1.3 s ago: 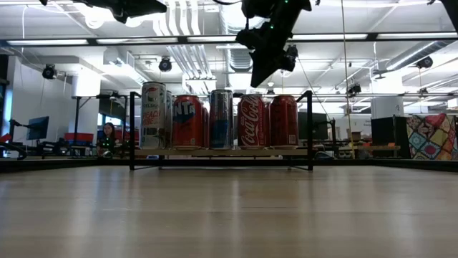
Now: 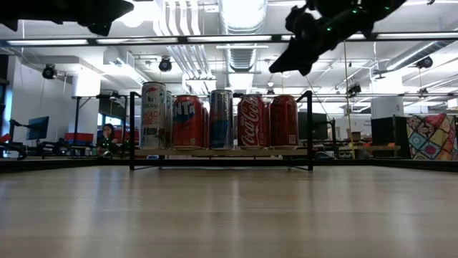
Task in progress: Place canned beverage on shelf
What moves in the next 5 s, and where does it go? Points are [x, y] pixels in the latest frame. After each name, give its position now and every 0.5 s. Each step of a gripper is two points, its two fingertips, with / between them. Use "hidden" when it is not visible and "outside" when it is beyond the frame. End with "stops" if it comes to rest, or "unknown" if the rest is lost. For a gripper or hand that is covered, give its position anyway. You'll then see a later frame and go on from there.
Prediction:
robot's left gripper: [134, 9]/[134, 9] [116, 17]/[116, 17] [111, 25]/[111, 25] [114, 37]/[114, 37] [117, 52]/[117, 52] [120, 67]/[120, 67] stops
robot's right gripper: [266, 69]/[266, 69] [288, 60]/[288, 60] [313, 46]/[313, 46] [339, 40]/[339, 40] [346, 66]/[346, 66] [344, 94]/[344, 94] [343, 101]/[343, 101] stops

